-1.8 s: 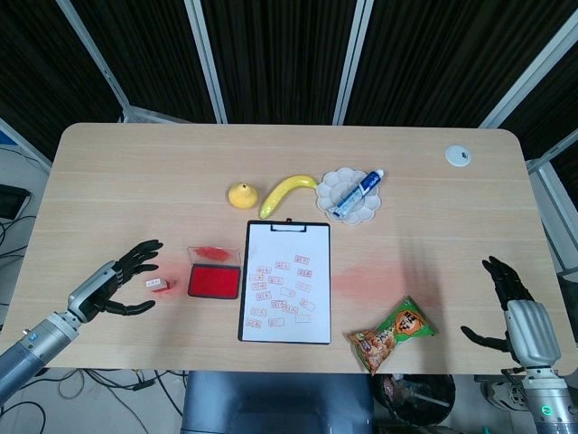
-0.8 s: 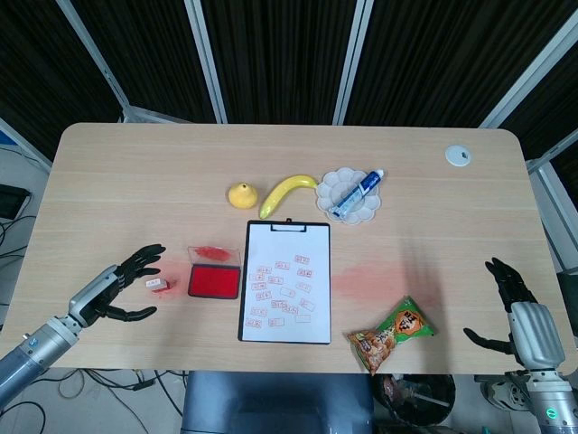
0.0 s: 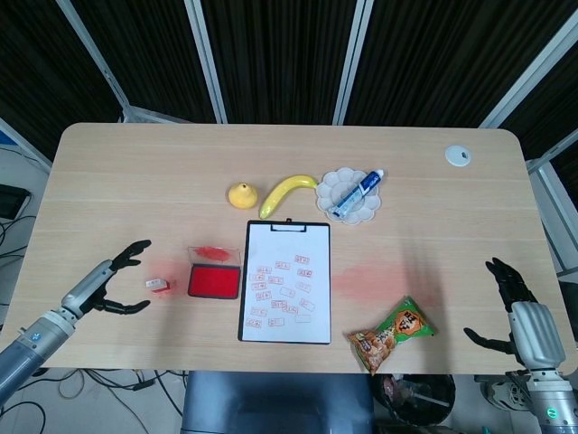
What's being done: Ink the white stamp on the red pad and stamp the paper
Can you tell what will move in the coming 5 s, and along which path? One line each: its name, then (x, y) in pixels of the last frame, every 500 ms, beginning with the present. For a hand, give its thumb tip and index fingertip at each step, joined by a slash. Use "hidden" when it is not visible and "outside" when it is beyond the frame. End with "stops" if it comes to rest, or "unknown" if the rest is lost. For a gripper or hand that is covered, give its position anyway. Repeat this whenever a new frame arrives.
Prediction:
small white stamp with red base: (158, 285) (158, 285) (158, 285) (158, 285) (158, 285) (158, 285) (158, 285) (158, 285) (159, 286) (160, 279) (177, 278)
left robot hand: (150, 302)/(151, 242) (126, 284)/(132, 229) (135, 287)/(141, 246) (144, 290)/(151, 262) (152, 291)/(157, 269) (154, 291)/(158, 272) (154, 290)/(157, 274) (155, 290)/(159, 276) (156, 290)/(160, 276) (158, 284)/(163, 271) (175, 284)/(182, 269)

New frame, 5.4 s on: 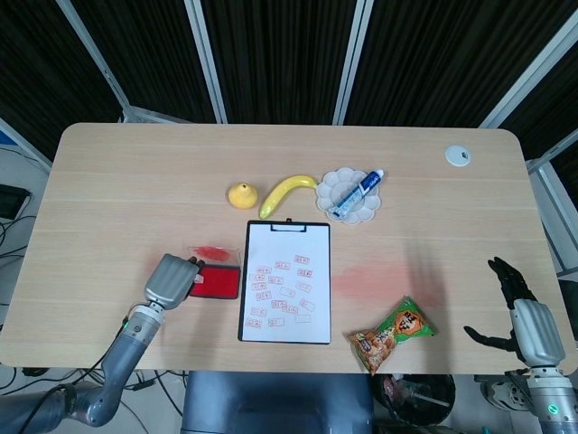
small white stamp with red base: (194, 278) (203, 281) (205, 282) (205, 282) (205, 282) (210, 279) (214, 278) (216, 279) (216, 279) (222, 276) (243, 266)
left robot hand: (191, 285)/(201, 269) (201, 288)/(210, 271) (202, 288)/(211, 272) (202, 288)/(212, 272) (202, 288)/(212, 272) (207, 285)/(217, 268) (211, 284)/(221, 267) (213, 286)/(224, 269) (213, 286)/(224, 269) (219, 282)/(230, 265) (240, 273)/(251, 254)

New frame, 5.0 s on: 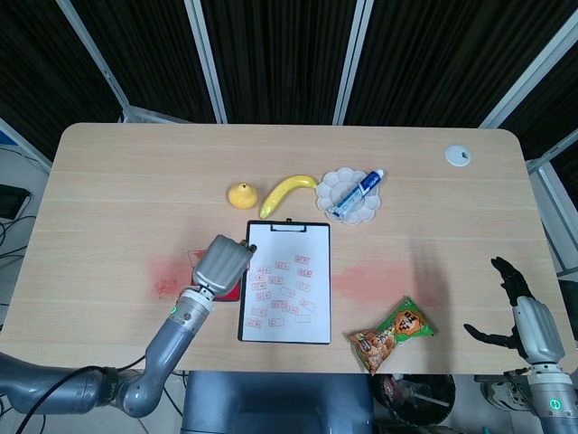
left robot hand: (240, 273)/(251, 254) (263, 272)/(275, 253) (284, 275)/(296, 257) (290, 278)/(303, 260) (290, 278)/(303, 261) stops

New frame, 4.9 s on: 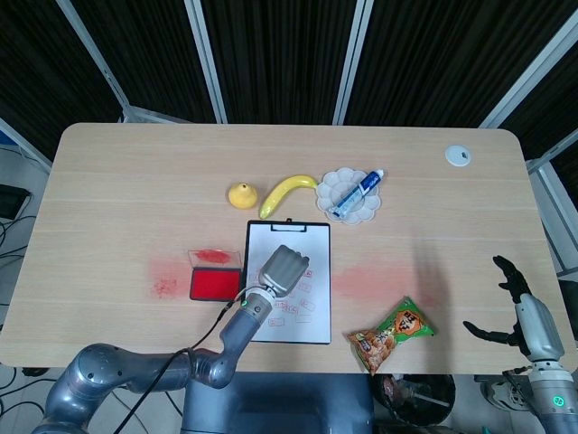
small white stamp with red base: hidden hidden hidden hidden hidden (247, 248) (172, 260) (155, 271) (158, 277) stops
left robot hand: (292, 281)/(305, 264) (292, 281)/(304, 264) (291, 281)/(304, 264) (291, 280)/(304, 262) (289, 271)/(302, 253) (244, 255)/(255, 236) (169, 267)/(177, 248) (153, 277)/(160, 258) (156, 284)/(164, 264) (160, 286)/(169, 266) (160, 286)/(169, 266)

